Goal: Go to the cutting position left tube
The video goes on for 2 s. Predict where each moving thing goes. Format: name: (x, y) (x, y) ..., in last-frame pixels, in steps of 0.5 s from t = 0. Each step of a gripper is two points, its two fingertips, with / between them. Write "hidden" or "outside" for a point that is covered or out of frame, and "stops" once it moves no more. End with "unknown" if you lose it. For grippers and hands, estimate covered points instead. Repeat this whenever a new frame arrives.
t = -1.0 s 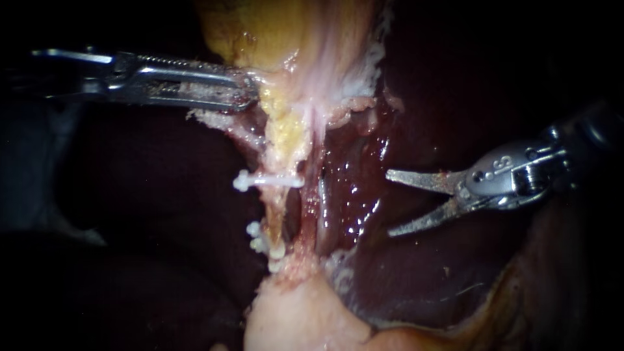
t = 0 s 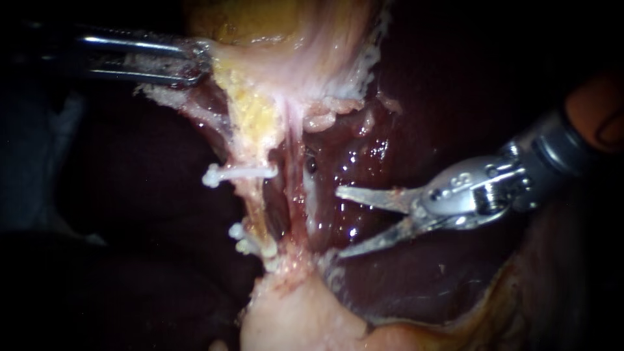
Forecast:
right gripper: (337, 192)/(337, 255) (280, 200)/(272, 262) (273, 180)/(270, 237) (235, 188)/(231, 243) (198, 195)/(191, 249)

